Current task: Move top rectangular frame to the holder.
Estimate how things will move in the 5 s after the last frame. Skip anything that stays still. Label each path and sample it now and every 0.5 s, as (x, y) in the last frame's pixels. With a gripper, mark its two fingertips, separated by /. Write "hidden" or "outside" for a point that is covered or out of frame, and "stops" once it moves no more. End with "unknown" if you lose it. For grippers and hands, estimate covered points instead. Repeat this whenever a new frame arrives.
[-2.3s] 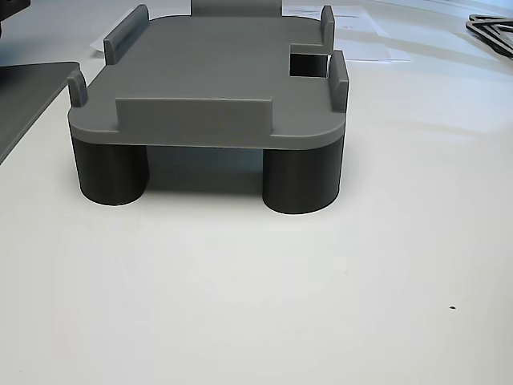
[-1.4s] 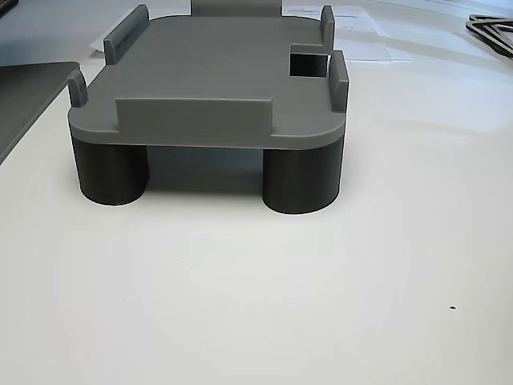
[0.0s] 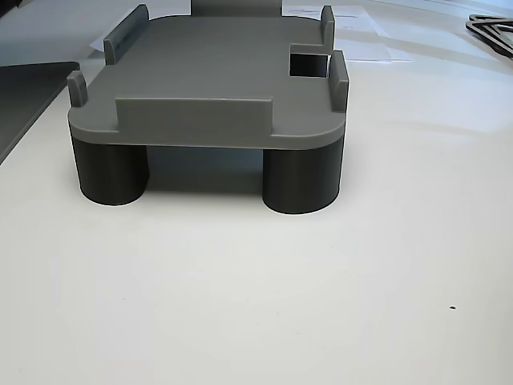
rounded rectangular wooden frame: hidden hidden hidden (224, 0) (223, 1) (222, 8) (220, 19) (218, 28) (216, 33) (216, 34) (216, 38)
black robot gripper: outside outside outside (115, 19)/(133, 15) (110, 30)/(128, 25) (105, 46)/(123, 41) (102, 59)/(121, 54) (100, 68)/(118, 62) (98, 73)/(117, 67) (98, 74)/(117, 67) (95, 69)/(122, 62)

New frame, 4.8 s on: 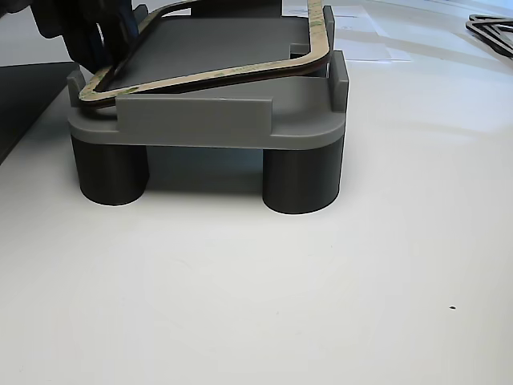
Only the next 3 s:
rounded rectangular wooden frame: (216, 34) (216, 44) (216, 54) (216, 60) stops
black robot gripper: (98, 74)/(117, 67) (92, 63)/(128, 54) (85, 52)/(140, 41) (82, 46)/(147, 33) outside outside outside

